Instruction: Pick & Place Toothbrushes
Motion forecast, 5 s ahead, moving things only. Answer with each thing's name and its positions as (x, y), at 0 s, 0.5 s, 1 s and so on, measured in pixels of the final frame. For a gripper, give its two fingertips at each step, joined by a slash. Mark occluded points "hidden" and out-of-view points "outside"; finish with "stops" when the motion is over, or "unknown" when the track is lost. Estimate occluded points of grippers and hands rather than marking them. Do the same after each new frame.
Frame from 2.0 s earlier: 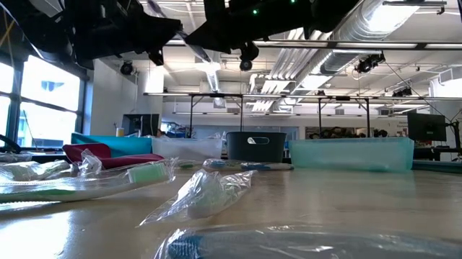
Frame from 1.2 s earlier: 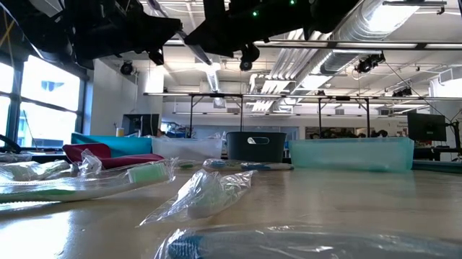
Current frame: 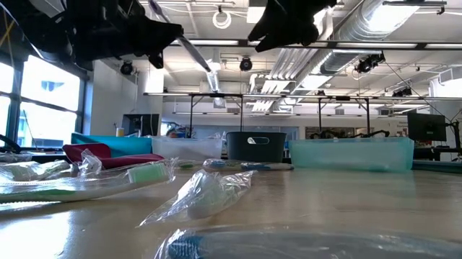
wrapped purple toothbrush: (180, 37) (186, 58) (186, 73) (185, 88) (185, 104) (181, 112) (177, 120) (176, 131) (177, 142) stops
robot's left gripper: (184, 31)/(183, 30) (188, 51)/(188, 50) (176, 74)/(177, 73) (172, 90)/(173, 88) (189, 105)/(190, 104) (191, 122)/(193, 121) (186, 130)/(191, 127) (197, 110)/(206, 107) (187, 113)/(196, 115) (181, 129)/(187, 131) (194, 118)/(197, 119)
robot's right gripper: (250, 39)/(257, 49) (267, 53)/(267, 53) (268, 75)/(268, 75) (261, 71)/(261, 71) (257, 65)/(257, 65) (257, 64)/(257, 64) (257, 64)/(257, 64) (257, 64)/(257, 64) (253, 59)/(253, 59) (249, 51)/(249, 51) (246, 47)/(246, 47)

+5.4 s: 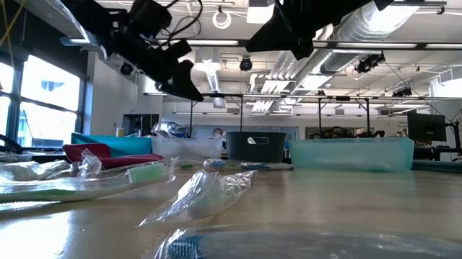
robot's left gripper: (200, 100)/(202, 100) (173, 96)/(174, 95) (166, 93)/(166, 92) (157, 102)/(155, 101) (156, 101)/(153, 101) (149, 95)/(145, 94) (154, 71)/(151, 67) (147, 51)/(142, 44) (146, 67)/(140, 64) (160, 54)/(155, 52) (153, 71)/(146, 71)
robot's right gripper: (247, 48)/(247, 48) (249, 52)/(249, 52) (253, 59)/(253, 59) (264, 71)/(264, 71) (276, 57)/(276, 57) (281, 68)/(281, 68) (296, 55)/(296, 55) (298, 60)/(298, 60) (298, 65)/(298, 66) stops

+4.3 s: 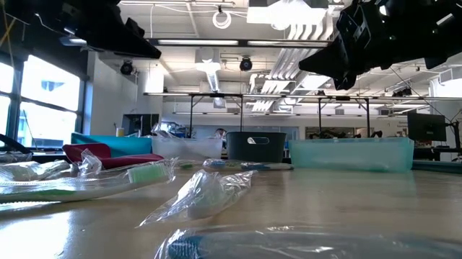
wrapped pinkish-purple toothbrush: (74, 168) (74, 168) (74, 168) (74, 168) (74, 168) (74, 168) (74, 168) (73, 168) (70, 169) (73, 165) (105, 139)
robot's left gripper: (159, 54)/(155, 52) (157, 62)/(152, 61) (154, 73)/(142, 73) (132, 101)/(113, 107) (141, 97)/(123, 102) (142, 112)/(122, 119) (116, 138)/(93, 142) (102, 168)/(75, 174) (99, 173)/(73, 179) (90, 176)/(78, 179) (101, 168)/(101, 168)
robot's right gripper: (298, 66)/(298, 66) (299, 67)/(299, 67) (299, 67)/(299, 67) (299, 67)/(299, 67) (298, 70)/(298, 70) (299, 71)/(299, 71) (300, 76)/(300, 76) stops

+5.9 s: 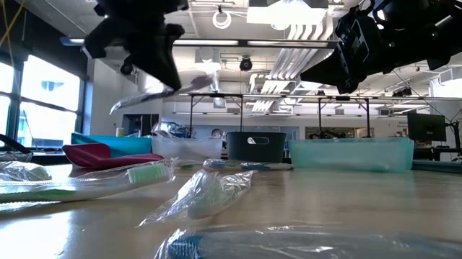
wrapped pinkish-purple toothbrush: (163, 93) (191, 76) (211, 89) (208, 95) (200, 103) (197, 120) (188, 134) (184, 139) (186, 142) (193, 145) (193, 145)
robot's left gripper: (178, 89)/(178, 89) (209, 61)/(209, 61) (233, 71)/(233, 71) (219, 86)/(219, 86) (210, 94)/(210, 94) (207, 114)/(207, 114) (196, 125)/(196, 125) (191, 132)/(191, 132) (190, 132)/(191, 133) (192, 129)/(195, 130) (191, 129)/(196, 129)

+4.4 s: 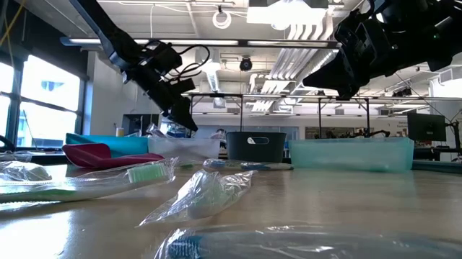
robot's left gripper: (192, 129)/(195, 130) (191, 129)/(196, 129) (196, 129)/(200, 127) (198, 130)/(199, 128) (193, 130)/(192, 130) (199, 127)/(199, 127) (200, 126)/(201, 126) (195, 145)/(196, 145) (194, 149)/(195, 150) (195, 149)/(195, 149) (190, 163)/(191, 164)

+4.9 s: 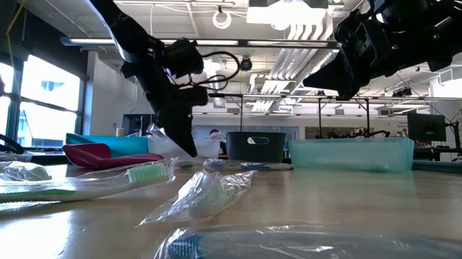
wrapped green toothbrush: (217, 165) (217, 165) (217, 165) (218, 165) (219, 165) (220, 165) (221, 155) (226, 144) (226, 148) (229, 145) (231, 141)
robot's left gripper: (192, 156)/(193, 156) (189, 170)/(190, 171) (189, 170)/(190, 171) (190, 171)/(190, 171) (189, 171)/(189, 172) (189, 171)/(189, 171) (189, 156)/(190, 156) (196, 143)/(196, 143) stops

